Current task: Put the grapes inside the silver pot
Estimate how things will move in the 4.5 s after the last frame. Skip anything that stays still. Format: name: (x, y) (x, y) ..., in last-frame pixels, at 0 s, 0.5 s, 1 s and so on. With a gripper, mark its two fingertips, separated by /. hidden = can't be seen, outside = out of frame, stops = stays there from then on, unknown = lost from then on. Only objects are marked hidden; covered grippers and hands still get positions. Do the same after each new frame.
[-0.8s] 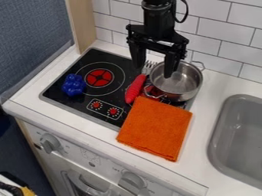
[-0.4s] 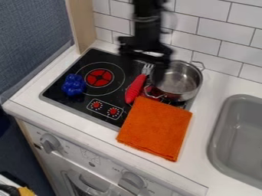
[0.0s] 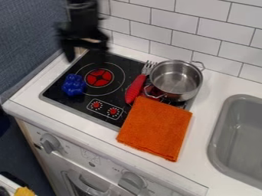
blue toy grapes: (74, 85) (74, 85) (74, 85) (77, 86) (96, 70) (128, 54) (170, 63) (173, 78) (178, 84) (179, 84)
black robot gripper: (70, 62)/(99, 65) (56, 74)/(83, 78) (52, 81)/(78, 86) (63, 82)/(88, 88) (85, 66)/(108, 73) (119, 52)/(140, 59) (162, 62)/(182, 70) (164, 74)/(185, 84) (165, 75)/(187, 89) (165, 62)/(191, 74)

